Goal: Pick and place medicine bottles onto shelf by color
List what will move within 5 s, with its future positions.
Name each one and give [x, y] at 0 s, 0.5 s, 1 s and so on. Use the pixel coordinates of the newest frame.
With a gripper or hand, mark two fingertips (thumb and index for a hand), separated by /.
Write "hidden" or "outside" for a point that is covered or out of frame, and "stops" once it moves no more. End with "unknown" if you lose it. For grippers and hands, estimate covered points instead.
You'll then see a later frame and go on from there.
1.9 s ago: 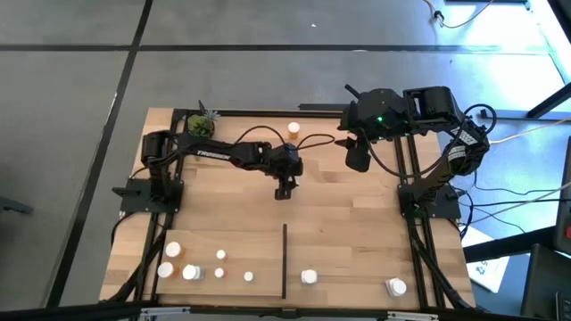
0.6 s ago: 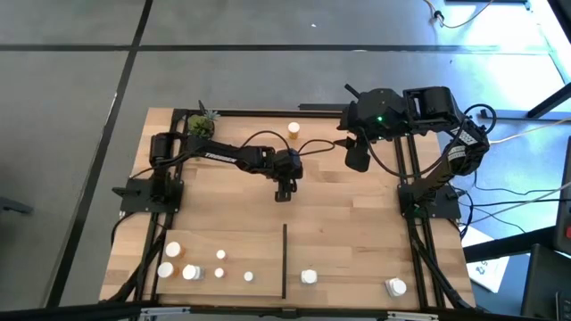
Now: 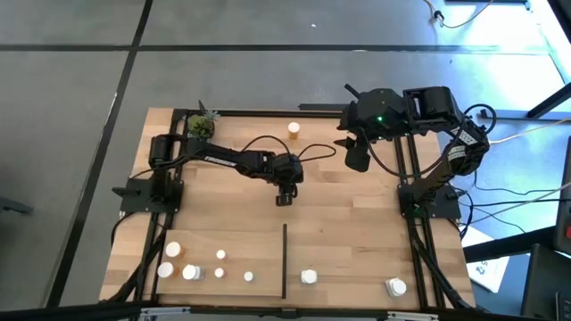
small white-capped bottle: hidden hidden hidden [255, 192] [246, 217] hidden hidden hidden hidden hidden hidden
robot's left gripper: [296, 182]/[296, 187] [291, 181]/[292, 186] [273, 172]/[275, 177] [256, 192]/[258, 197] [247, 222]/[247, 228] [247, 243]/[246, 249] [253, 252]/[253, 259] stops
robot's right gripper: [334, 142]/[337, 131] [334, 142]/[337, 131] [334, 151]/[335, 138] [334, 161]/[332, 148] [335, 173]/[330, 160] [339, 183]/[331, 171] [341, 186]/[332, 174] stops

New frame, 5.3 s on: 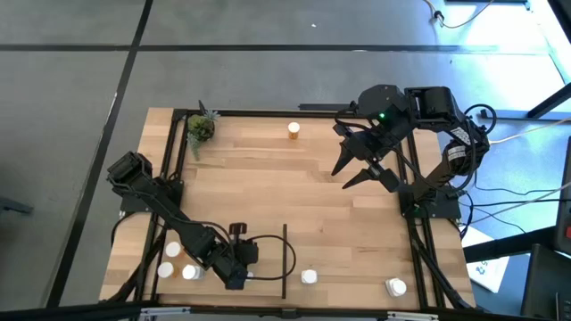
robot's left gripper: [253, 254]/[252, 260] [252, 251]/[252, 260] [251, 252]/[250, 260] [253, 252]/[252, 260] [252, 251]/[252, 260] [252, 249]/[251, 262] [252, 248]/[250, 262] [249, 240]/[248, 255] [254, 207]/[254, 221] [259, 163]/[261, 176] [256, 144]/[260, 155]
robot's right gripper: [342, 188]/[333, 177] [342, 188]/[333, 177] [342, 188]/[333, 177] [342, 188]/[333, 177] [342, 188]/[333, 177] [342, 188]/[333, 177] [342, 188]/[333, 177] [342, 188]/[333, 177] [342, 188]/[333, 177] [342, 188]/[333, 177] [329, 160]/[324, 148]

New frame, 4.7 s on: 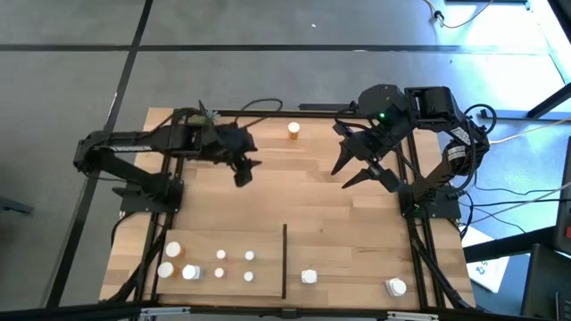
robot's left gripper: [257, 151]/[261, 163] [250, 150]/[254, 160] [222, 182]/[227, 190] [194, 218]/[202, 225] [179, 231]/[187, 239] [182, 244]/[188, 254] [178, 238]/[186, 247] [200, 217]/[208, 226] [213, 193]/[221, 202] [222, 174]/[230, 183] [237, 145]/[242, 156]
robot's right gripper: [342, 187]/[333, 176] [321, 143]/[320, 131] [320, 146]/[319, 134] [319, 153]/[316, 142] [317, 163]/[313, 153] [318, 174]/[312, 164] [318, 177]/[313, 166] [314, 155]/[313, 144] [308, 151]/[308, 140] [305, 146]/[304, 135] [305, 137]/[304, 127]

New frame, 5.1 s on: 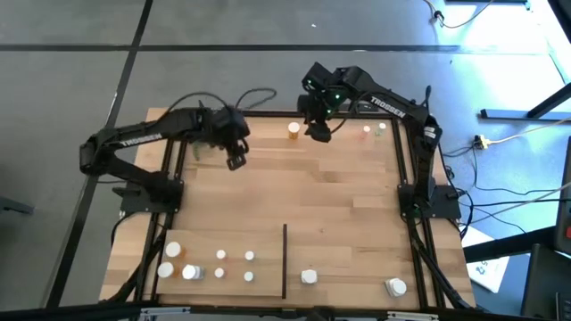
robot's left gripper: [242, 139]/[246, 150] [257, 126]/[260, 136] [272, 123]/[275, 132] [273, 123]/[277, 132] [276, 125]/[278, 135] [281, 127]/[283, 136] stops
robot's right gripper: [305, 135]/[305, 126] [303, 125]/[303, 116] [307, 119]/[306, 111] [305, 127]/[304, 119] [302, 126]/[301, 118] [305, 128]/[304, 120] [305, 128]/[305, 120] [304, 134]/[305, 127] [298, 134]/[299, 126] [296, 136]/[296, 130] [307, 128]/[306, 122]

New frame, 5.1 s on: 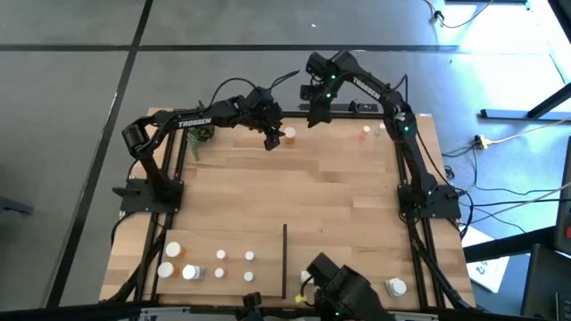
robot's left gripper: [282, 125]/[285, 134] [284, 128]/[287, 137] [266, 135]/[269, 144] [223, 158]/[230, 166] [211, 184]/[220, 191] [199, 208]/[210, 213] [183, 217]/[194, 223] [186, 232]/[196, 238] [182, 243]/[192, 249] [184, 244]/[194, 250] [199, 213]/[209, 219]
robot's right gripper: [308, 128]/[308, 122] [319, 115]/[319, 108] [327, 107]/[327, 99] [326, 107]/[327, 99] [326, 107]/[326, 99] [320, 116]/[317, 108] [314, 127]/[309, 119] [309, 129]/[304, 121] [307, 127]/[302, 118] [307, 126]/[302, 118] [309, 123]/[305, 115]

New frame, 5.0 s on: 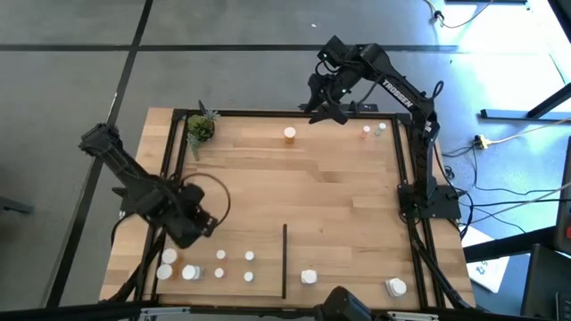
human hand: outside outside outside outside outside [243, 315]/[238, 303] [248, 312]/[243, 299] [254, 309]/[249, 297] [254, 308]/[250, 294] [255, 310]/[251, 298] [256, 312]/[252, 301]
robot's left gripper: [199, 213]/[209, 219] [226, 162]/[235, 169] [258, 123]/[265, 130] [271, 120]/[274, 130] [281, 124]/[282, 134] [281, 125]/[283, 134] [282, 121]/[285, 137] [287, 125]/[290, 142] stops
robot's right gripper: [309, 123]/[305, 115] [320, 107]/[320, 98] [324, 92]/[326, 82] [325, 86]/[328, 76] stops

